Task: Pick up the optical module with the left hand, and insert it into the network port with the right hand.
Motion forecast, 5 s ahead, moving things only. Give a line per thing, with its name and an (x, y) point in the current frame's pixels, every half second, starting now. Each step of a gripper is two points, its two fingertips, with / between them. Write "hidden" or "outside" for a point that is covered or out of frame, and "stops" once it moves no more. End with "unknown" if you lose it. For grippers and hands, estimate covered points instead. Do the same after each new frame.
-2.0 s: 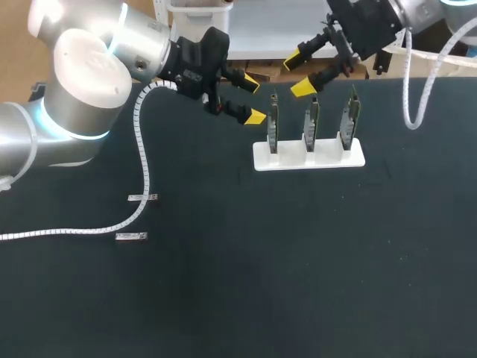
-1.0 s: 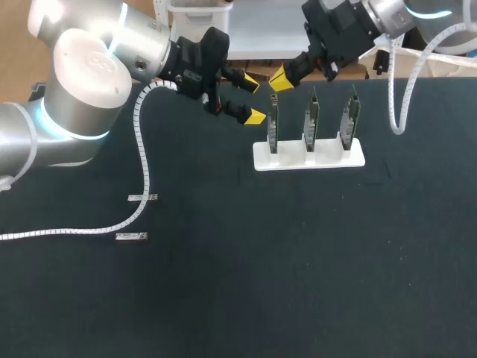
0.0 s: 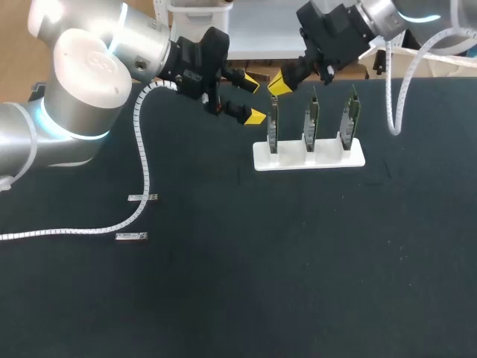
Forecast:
robot's right gripper: (272, 90)/(272, 90) (271, 91)/(271, 91) (270, 92)/(270, 92) (271, 93)/(271, 92) (271, 88)/(271, 87) (294, 73)/(294, 73) (322, 74)/(322, 74) (334, 83)/(334, 82) (336, 88)/(336, 87) (337, 85)/(337, 85) (341, 93)/(335, 78)

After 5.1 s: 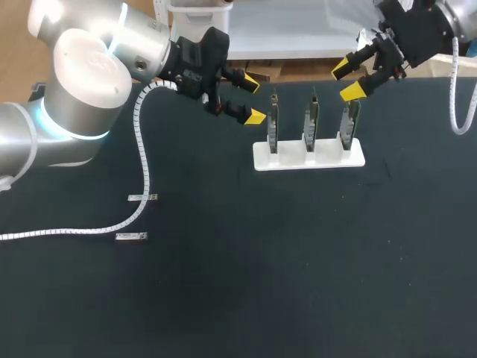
robot's left gripper: (256, 89)/(262, 118) (245, 70)/(251, 102) (180, 84)/(189, 118) (110, 118)/(124, 155) (105, 115)/(121, 152) (110, 154)/(110, 196) (112, 174)/(113, 217) (123, 176)/(123, 214) (128, 178)/(127, 215) (126, 180)/(124, 217) (132, 184)/(129, 221)

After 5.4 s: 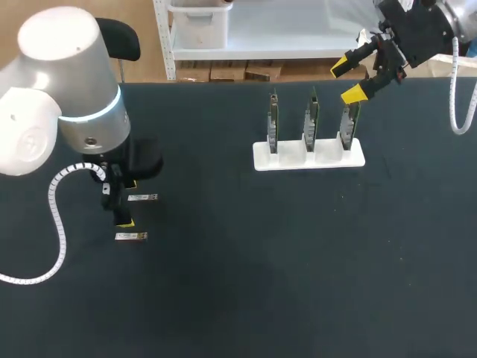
silver optical module: (142, 198) (142, 198) (142, 198) (142, 198) (142, 198) (143, 199) (145, 197) (152, 162) (156, 127) (154, 119) (178, 85)
robot's left gripper: (131, 188)/(128, 224) (134, 188)/(131, 223) (135, 188)/(133, 222) (134, 189)/(132, 223) (134, 190)/(132, 224) (132, 197)/(132, 216) (132, 204)/(132, 209) (143, 166)/(144, 171) (147, 127)/(147, 132) (145, 129)/(146, 133) (168, 102)/(168, 108)

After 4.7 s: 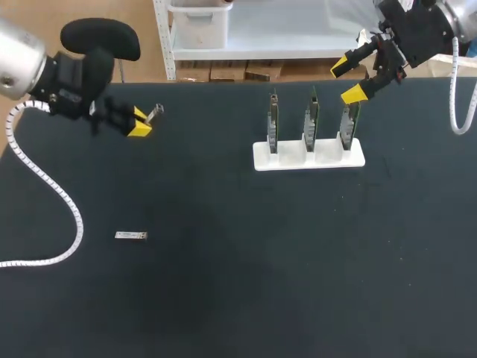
silver optical module: (153, 116) (195, 64) (227, 43) (227, 37) (262, 37) (277, 42) (292, 47) (306, 52) (310, 57) (315, 63) (318, 67)
robot's left gripper: (147, 126)/(148, 130) (193, 74)/(194, 80) (227, 55)/(227, 60) (227, 46)/(227, 51) (263, 48)/(264, 53) (298, 59)/(298, 62) (301, 70)/(302, 73) (307, 63)/(308, 66) (314, 68)/(315, 71) (317, 77)/(318, 80) (318, 80)/(318, 83)

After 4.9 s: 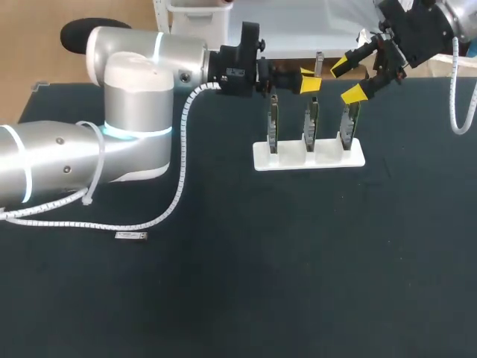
robot's right gripper: (343, 98)/(333, 74) (343, 98)/(333, 74) (343, 98)/(333, 74) (343, 98)/(333, 74) (343, 98)/(334, 74) (346, 79)/(338, 53) (336, 75)/(325, 49) (327, 74)/(315, 49) (326, 76)/(315, 51) (324, 76)/(314, 50) (322, 69)/(317, 54)

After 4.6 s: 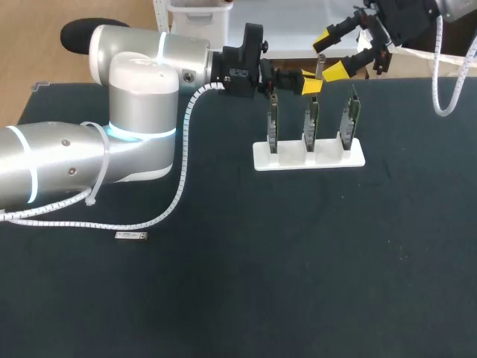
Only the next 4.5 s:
robot's left gripper: (319, 82)/(320, 85) (319, 82)/(320, 85) (319, 82)/(320, 86) (316, 75)/(323, 93) (315, 71)/(321, 95) (300, 71)/(309, 94) (299, 76)/(309, 101) (299, 81)/(308, 106) (300, 84)/(308, 108) (299, 88)/(307, 112)
robot's right gripper: (324, 75)/(315, 50) (322, 67)/(318, 57) (321, 65)/(320, 61) (322, 67)/(321, 63) stops

